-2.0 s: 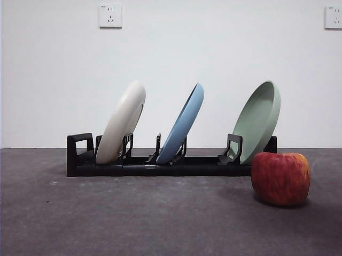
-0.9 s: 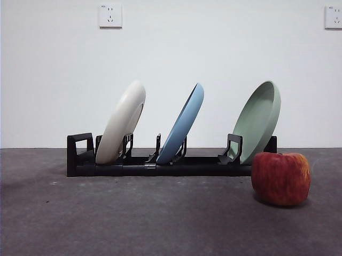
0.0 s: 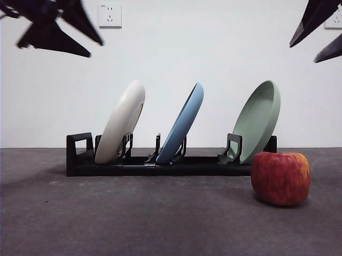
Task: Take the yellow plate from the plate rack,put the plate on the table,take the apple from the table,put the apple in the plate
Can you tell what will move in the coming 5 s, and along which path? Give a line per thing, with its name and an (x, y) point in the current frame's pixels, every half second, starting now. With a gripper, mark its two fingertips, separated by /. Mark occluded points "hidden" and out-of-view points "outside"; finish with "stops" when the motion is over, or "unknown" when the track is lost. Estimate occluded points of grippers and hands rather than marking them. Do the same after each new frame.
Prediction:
pale yellow plate: (121, 122) (121, 122) (122, 117) (92, 46) (98, 64) (137, 163) (151, 199) (154, 198) stops
red apple: (281, 179) (281, 179) (281, 179) (281, 179) (281, 179) (281, 179) (281, 179) (281, 179) (282, 178) (283, 169) (244, 95)
left gripper: (90, 55)/(103, 45) (124, 85)/(144, 74) (138, 87)/(143, 89) outside (153, 64)/(160, 60) (180, 174)/(224, 156) (184, 230)/(233, 207) outside outside outside outside
right gripper: (290, 47)/(314, 62) (289, 46)/(315, 63) (289, 46)/(315, 63) (290, 47)/(315, 63) (290, 47)/(315, 63) (290, 48)/(316, 64) (289, 49)/(315, 65) (256, 64)/(306, 80) (252, 161)/(302, 157) (255, 186)/(305, 173) (214, 110)/(264, 103)

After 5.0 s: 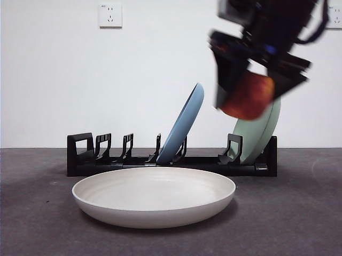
red apple: (247, 94) (170, 115) (160, 174) (158, 176) (154, 178) stops
left gripper: outside outside outside outside outside outside outside (62, 12)/(66, 8) (13, 55)/(18, 49) (6, 59)/(11, 53) outside
right gripper: (217, 109)/(267, 102) (139, 131)/(190, 124) (130, 195)/(183, 176) (127, 195)/(182, 177) (124, 166)/(182, 161) (139, 59)/(191, 76) (245, 16)/(258, 22) (274, 25)/(278, 29) (305, 64)/(308, 69) (311, 69)/(314, 74) (311, 68)/(314, 74)

